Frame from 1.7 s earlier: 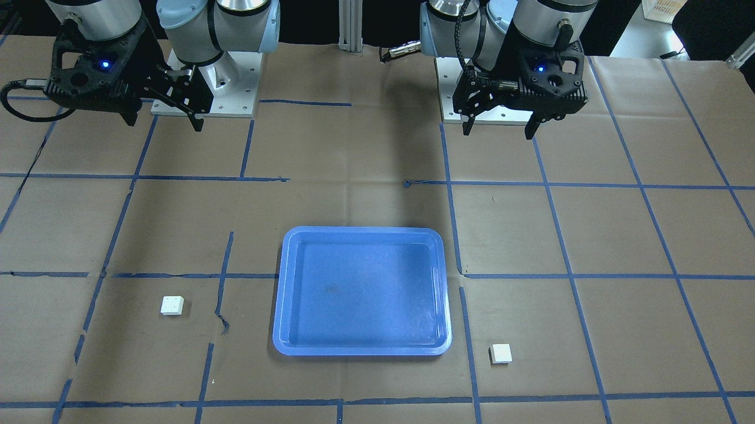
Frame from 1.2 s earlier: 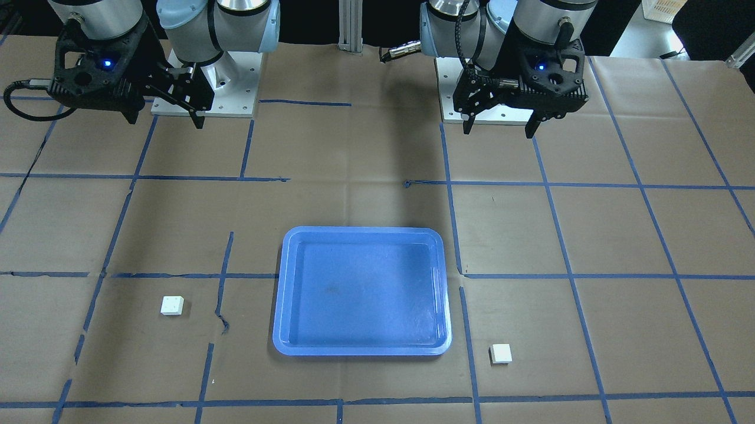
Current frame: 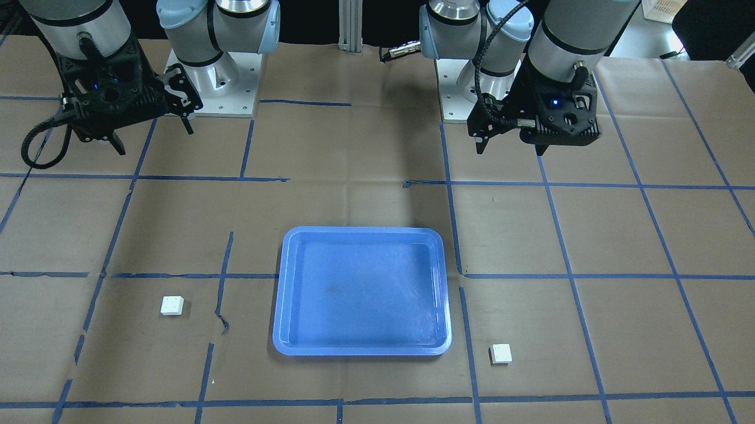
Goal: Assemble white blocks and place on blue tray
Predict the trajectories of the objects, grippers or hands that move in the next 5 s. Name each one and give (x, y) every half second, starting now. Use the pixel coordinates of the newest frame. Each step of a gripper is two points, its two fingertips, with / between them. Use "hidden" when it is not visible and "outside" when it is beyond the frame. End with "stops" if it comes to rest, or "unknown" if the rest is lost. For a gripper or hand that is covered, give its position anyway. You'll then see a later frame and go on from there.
robot's left gripper: (534, 154)/(480, 152) (546, 246)/(495, 247) (531, 324)/(484, 325) (521, 338)/(477, 338) (520, 351)/(478, 351) (513, 356)/(480, 356) (507, 356)/(490, 356) (507, 337)/(490, 335) (475, 299)/(459, 290) (420, 290)/(411, 275) (372, 294)/(369, 279)
robot's right gripper: (188, 131)/(126, 150) (136, 151)/(90, 193) (79, 196)/(54, 248) (88, 244)/(65, 297) (105, 278)/(88, 328) (147, 273)/(136, 318) (162, 273)/(154, 316) (172, 275)/(166, 317) (173, 278)/(168, 317) (174, 282)/(170, 315) (174, 285)/(170, 313)

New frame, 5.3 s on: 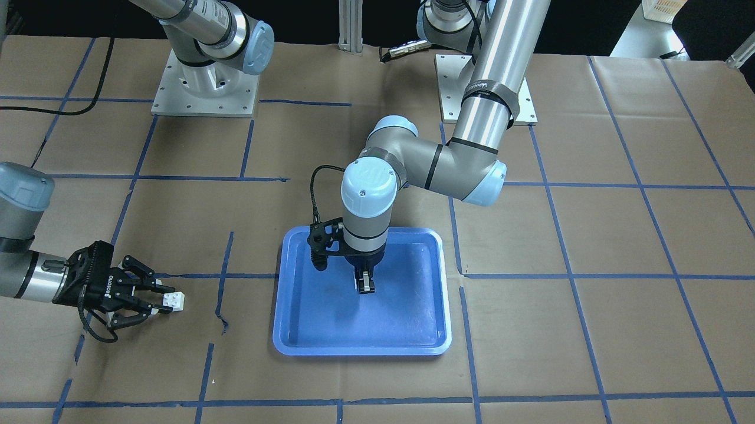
white block: (173, 302) (163, 302) (163, 296) (198, 284) (257, 283) (315, 283) (340, 281) (348, 278) (353, 277) stops
robot's left gripper: (361, 289)/(359, 275) (364, 290)/(362, 275) (366, 295)/(363, 268) (380, 288)/(374, 251) (427, 235)/(412, 193) (460, 173)/(440, 132) (480, 163)/(445, 127) (498, 143)/(442, 129) (498, 133)/(441, 128) (498, 132)/(441, 127) (505, 124)/(447, 121)
robot's right gripper: (174, 291)/(171, 311) (167, 296)/(165, 313) (157, 289)/(153, 306) (195, 272)/(191, 289) (257, 274)/(253, 291) (325, 275)/(322, 291) (342, 273)/(339, 289) (350, 270)/(347, 285) (355, 267)/(353, 282) stops

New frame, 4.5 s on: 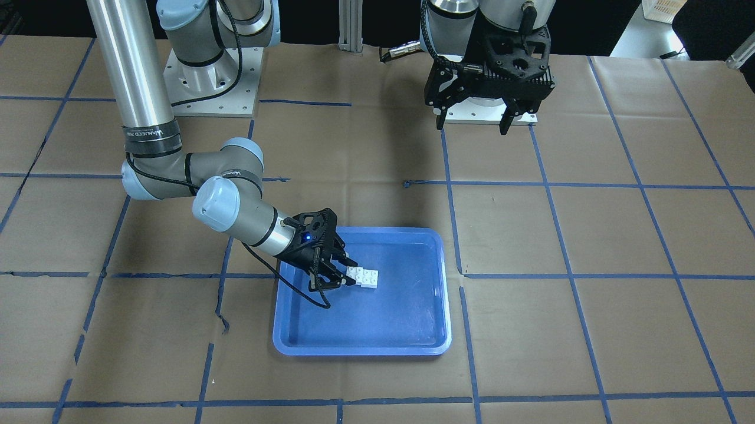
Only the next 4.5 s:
robot's left gripper: (498, 132)/(441, 127) (505, 124)/(447, 121) (520, 125)/(461, 124) (527, 127)/(468, 124) stops
robot's right gripper: (355, 267)/(353, 282) (355, 268)/(353, 283) (355, 269)/(353, 284) (355, 268)/(353, 285) (354, 260)/(347, 298) (340, 278)/(321, 321) (290, 265)/(254, 304) (243, 215)/(192, 233) (214, 159)/(157, 159) (211, 141)/(151, 139)

